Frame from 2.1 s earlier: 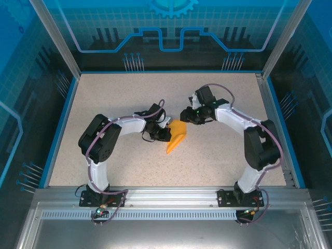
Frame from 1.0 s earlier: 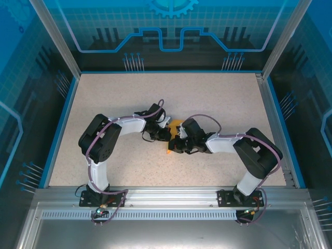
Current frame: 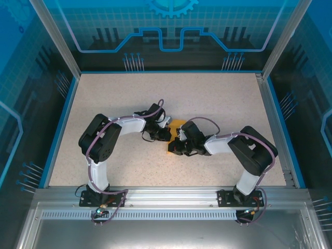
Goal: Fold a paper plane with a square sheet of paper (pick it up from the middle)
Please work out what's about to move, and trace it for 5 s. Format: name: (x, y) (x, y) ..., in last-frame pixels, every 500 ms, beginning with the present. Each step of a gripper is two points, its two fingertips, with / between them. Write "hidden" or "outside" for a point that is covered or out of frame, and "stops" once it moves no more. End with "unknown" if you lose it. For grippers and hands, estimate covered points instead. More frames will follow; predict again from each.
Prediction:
robot's right gripper: (168, 150)/(168, 150) (168, 151)/(168, 151) (170, 147)/(170, 148) (172, 147)/(172, 147) (174, 142)/(174, 143) (177, 141)/(177, 141) (178, 140)/(178, 140) (181, 136)/(182, 136) (183, 135)/(184, 136) stops

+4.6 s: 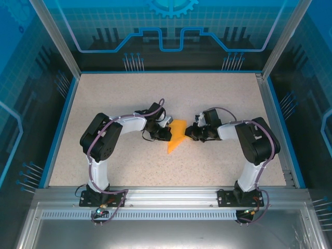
robot's left gripper: (170, 140)/(170, 140) (170, 140)/(170, 140) (170, 140)/(170, 140) (169, 140)/(170, 140) (169, 139)/(169, 139) (167, 139)/(169, 140) (169, 131)/(171, 131) (172, 139)/(173, 139) stops
robot's right gripper: (184, 134)/(185, 135) (185, 133)/(186, 133) (179, 138)/(180, 138) (179, 138)/(180, 139) (179, 138)/(180, 139) (179, 138)/(180, 139) (179, 138)/(180, 139) (179, 138)/(180, 139) (175, 137)/(175, 137) (174, 141)/(175, 141) (174, 141)/(175, 141)

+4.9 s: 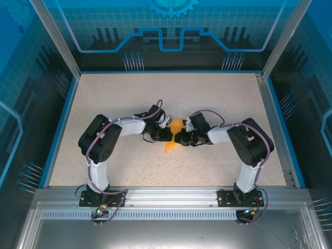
robot's left gripper: (170, 140)/(171, 140) (173, 136)/(173, 136) (174, 147)/(174, 147) (172, 149)/(172, 149) (172, 149)/(172, 149) (173, 149)/(173, 149) (170, 151)/(171, 150) (166, 154)/(166, 154) (171, 146)/(172, 145) (167, 151)/(169, 151) (166, 149)/(167, 149)

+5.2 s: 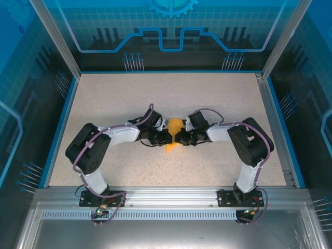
robot's left gripper: (171, 143)/(172, 143) (170, 147)/(171, 146) (171, 147)/(171, 147) (170, 147)/(171, 147) (171, 147)/(171, 147) (171, 147)/(171, 147) (171, 147)/(171, 147) (171, 147)/(171, 147) (171, 147)/(171, 147) (169, 147)/(170, 147) (178, 142)/(179, 141)
robot's right gripper: (175, 141)/(176, 142) (176, 139)/(177, 139) (174, 141)/(175, 141) (178, 140)/(179, 140) (185, 134)/(186, 134) (176, 141)/(177, 141) (176, 143)/(177, 143) (186, 135)/(187, 136) (178, 136)/(179, 137) stops

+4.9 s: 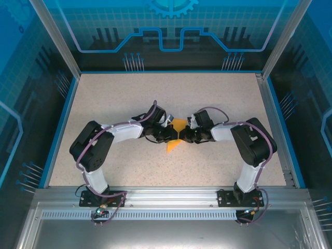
robot's left gripper: (177, 140)/(178, 139) (175, 146)/(176, 146) (169, 152)/(170, 152) (166, 147)/(167, 147) (172, 140)/(174, 140) (169, 143)/(170, 142) (169, 142)/(170, 142) (168, 142)/(170, 142) (168, 139)/(170, 139) (163, 137)/(166, 137) (169, 140)/(174, 141)
robot's right gripper: (179, 138)/(180, 138) (179, 138)/(180, 138) (179, 138)/(180, 138) (179, 137)/(181, 138) (187, 129)/(191, 131) (183, 134)/(188, 136) (182, 132)/(186, 135) (181, 130)/(185, 133) (178, 127)/(181, 130) (174, 120)/(176, 121) (180, 129)/(180, 130)

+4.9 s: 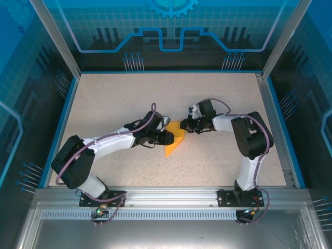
robot's left gripper: (168, 140)/(173, 140) (171, 145)/(178, 148) (166, 148)/(174, 151) (166, 148)/(174, 151) (164, 149)/(169, 151) (163, 150)/(166, 151) (162, 150)/(166, 152) (162, 149)/(167, 152) (164, 150)/(168, 152) (166, 150)/(168, 150) (167, 149)/(168, 150)
robot's right gripper: (179, 128)/(179, 128) (180, 130)/(182, 131) (176, 124)/(178, 125) (173, 124)/(176, 126) (174, 126)/(176, 127) (174, 126)/(176, 128) (179, 123)/(183, 127) (183, 129)/(187, 132) (184, 131)/(188, 135) (184, 131)/(189, 135) (179, 129)/(184, 133)

